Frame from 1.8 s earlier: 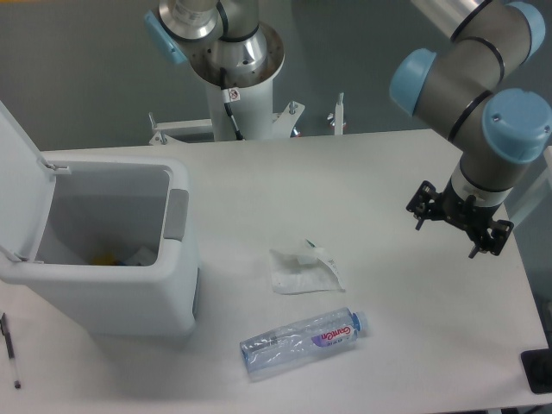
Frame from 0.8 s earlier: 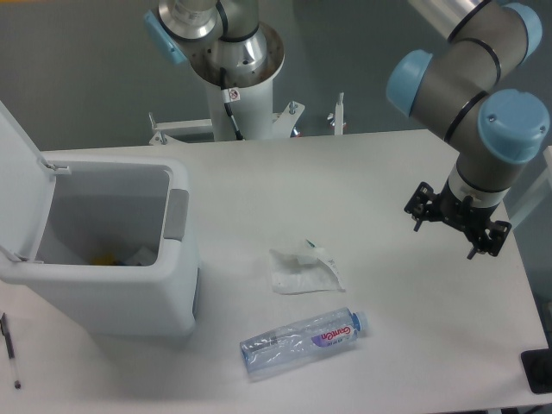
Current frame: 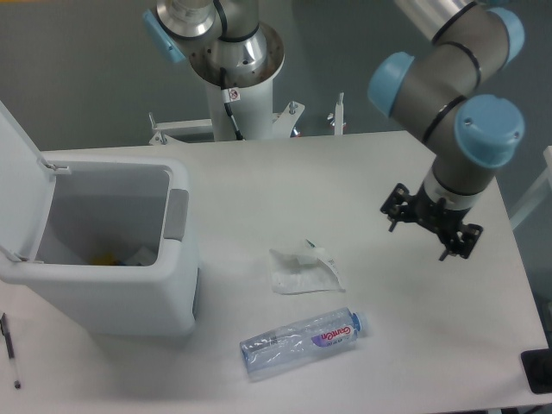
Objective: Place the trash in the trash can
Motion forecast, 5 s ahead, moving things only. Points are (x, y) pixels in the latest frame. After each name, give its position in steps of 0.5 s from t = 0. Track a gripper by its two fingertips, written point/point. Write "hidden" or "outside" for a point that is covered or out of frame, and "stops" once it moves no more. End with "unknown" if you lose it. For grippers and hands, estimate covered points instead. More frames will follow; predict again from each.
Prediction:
white plastic wrapper: (305, 271) (305, 271) (305, 271) (305, 271) (310, 272) (320, 274) (334, 273) (347, 275) (348, 291) (343, 307) (322, 301)
gripper: (445, 255)/(398, 229) (392, 257)/(350, 231) (348, 260)/(312, 232) (328, 267)/(294, 238) (317, 269)/(289, 243) (303, 258)/(303, 258) (310, 259)/(310, 259) (329, 260)/(329, 260) (324, 282)/(324, 282) (320, 299)/(320, 299) (305, 292)/(305, 292)

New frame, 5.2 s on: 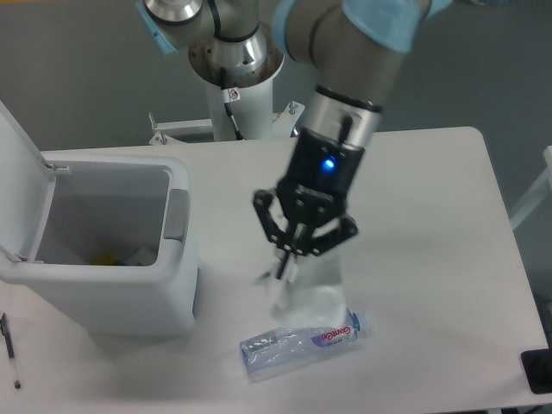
white plastic wrapper: (308, 292) (241, 267) (183, 249) (132, 235) (114, 240) (122, 249) stops
gripper: (283, 276)/(283, 276) (179, 238)/(179, 238) (139, 222)/(139, 222) (103, 218)/(100, 216) (114, 231)/(72, 201) (137, 234)/(89, 202) (218, 258)/(159, 221) (300, 335)/(235, 299) (369, 357)/(309, 330) (363, 368)/(309, 342) (330, 376)/(283, 348)

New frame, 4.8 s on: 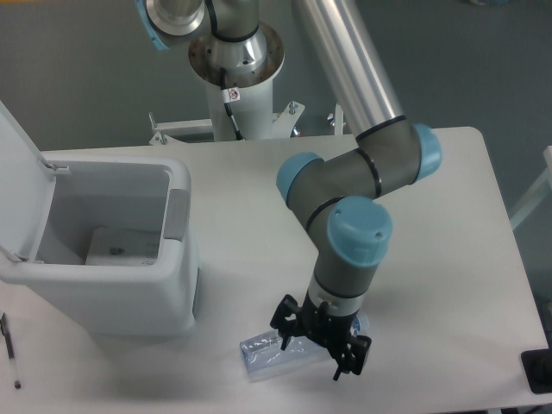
clear plastic water bottle: (303, 342) (303, 342) (303, 342) (303, 342) (303, 342) (303, 341) (298, 338) (292, 335) (305, 344) (309, 345) (310, 343)
gripper: (339, 375)/(291, 347) (323, 369)/(281, 338) (301, 372)/(264, 337) (282, 364)/(248, 329) (272, 370)/(239, 335) (279, 372)/(248, 338) (273, 372)/(251, 348) (266, 373)/(250, 356) (280, 385)/(262, 368) (292, 385)/(272, 367) (309, 373)/(284, 356)

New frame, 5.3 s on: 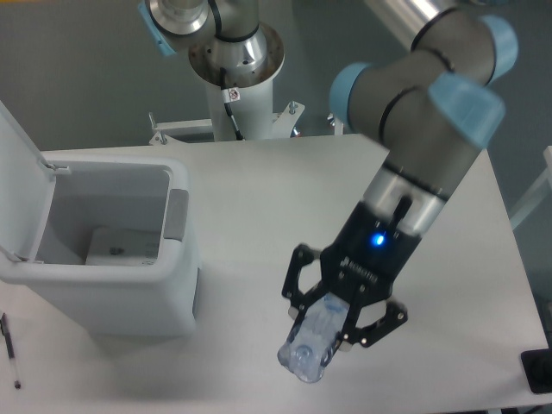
clear plastic water bottle: (319, 330) (292, 297) (197, 236) (131, 222) (65, 208) (58, 221) (113, 226) (124, 233) (135, 241) stops
gripper: (323, 362)/(293, 342) (300, 317)/(264, 289) (203, 257)/(168, 221) (69, 223)/(43, 187) (17, 221)/outside (32, 221)/(6, 172) (155, 228)/(103, 165) (290, 264)/(223, 213) (391, 309)/(326, 276) (436, 276)/(383, 247) (435, 258)/(390, 225)

